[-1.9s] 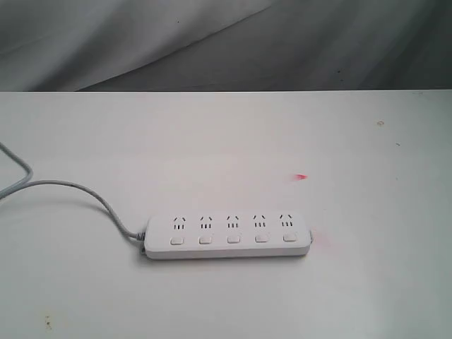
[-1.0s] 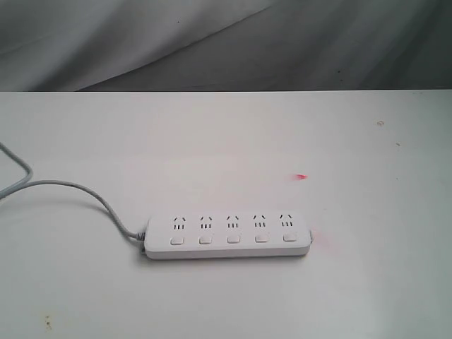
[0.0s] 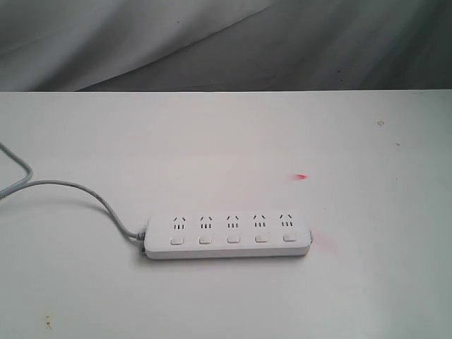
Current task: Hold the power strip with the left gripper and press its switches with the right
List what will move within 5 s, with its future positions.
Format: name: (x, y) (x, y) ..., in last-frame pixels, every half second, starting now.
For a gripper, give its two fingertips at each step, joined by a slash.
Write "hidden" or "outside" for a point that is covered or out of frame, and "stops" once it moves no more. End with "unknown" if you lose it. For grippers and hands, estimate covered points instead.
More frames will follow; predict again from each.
robot's left gripper: outside outside outside (102, 142)/(102, 142) (142, 185)/(142, 185) (140, 169)/(149, 196) (140, 156)/(157, 195) (147, 167)/(165, 213) (170, 174)/(175, 231) (172, 197)/(174, 252) (163, 192)/(165, 246)

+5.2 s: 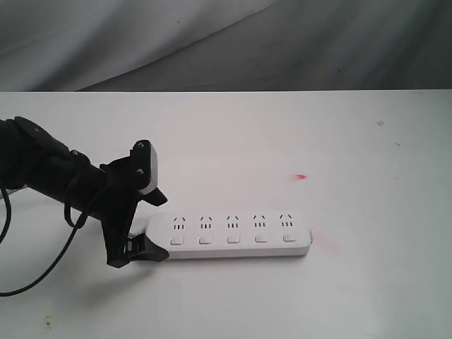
robot's left gripper: (166, 203)/(168, 256) (166, 213)/(167, 264) (162, 214)/(163, 264) (162, 218)/(162, 259) stops
robot's right gripper: outside outside outside outside outside outside outside outside outside (360, 194)/(360, 194) (234, 150)/(234, 150)

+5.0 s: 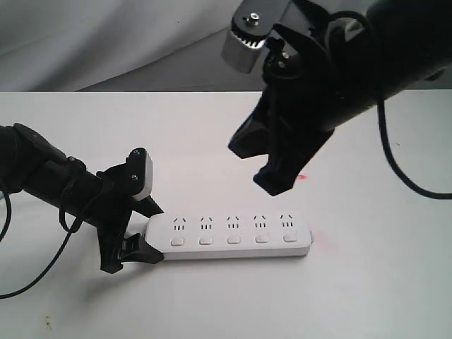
robot's right gripper: (234, 150)/(234, 150) (196, 197)/(196, 197) (185, 222)/(194, 191) (171, 230)/(180, 197) (168, 235)/(177, 203) (171, 240)/(178, 208) (169, 240)/(177, 208) (172, 241)/(178, 209) (172, 242)/(178, 210) (170, 223)/(175, 189) (192, 233)/(195, 198)

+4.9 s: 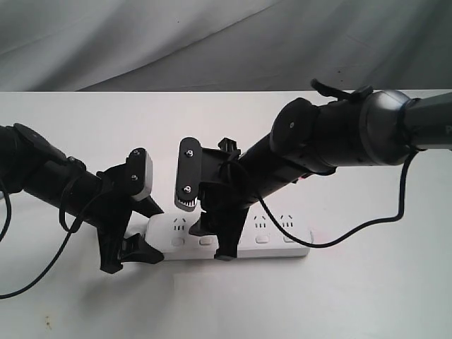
robot's right gripper: (192, 233)/(194, 198) (196, 236)/(199, 202) (199, 239)/(203, 205) (198, 242)/(202, 208) (202, 246)/(206, 213) (202, 242)/(207, 208) (200, 219)/(204, 183) (217, 227)/(222, 192) (226, 235)/(231, 200) (228, 238)/(233, 204) (228, 242)/(233, 208)

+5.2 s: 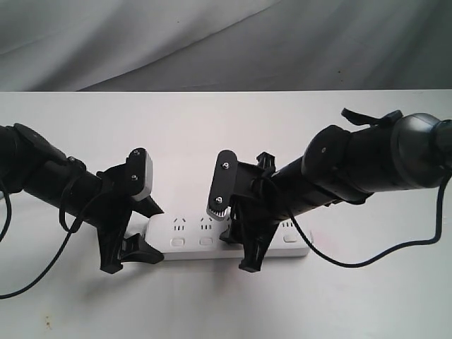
robot's right gripper: (227, 244)/(233, 211) (225, 220)/(232, 185) (248, 222)/(255, 187) (253, 228)/(260, 194) (254, 236)/(261, 202) (255, 239)/(261, 206) (255, 240)/(261, 207) (258, 245)/(264, 211) (261, 234)/(266, 199) (277, 219)/(285, 185) (280, 225)/(289, 192)

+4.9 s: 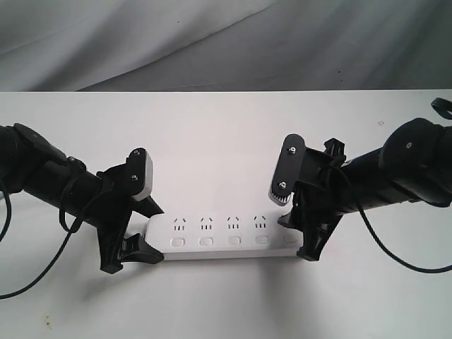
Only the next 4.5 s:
robot's right gripper: (280, 225)/(289, 192) (286, 237)/(295, 204) (287, 232)/(297, 199) (286, 237)/(297, 205) (287, 238)/(298, 206) (284, 246)/(295, 215) (280, 241)/(291, 210) (271, 207)/(283, 175) (311, 125)/(335, 89) (403, 162)/(403, 162)

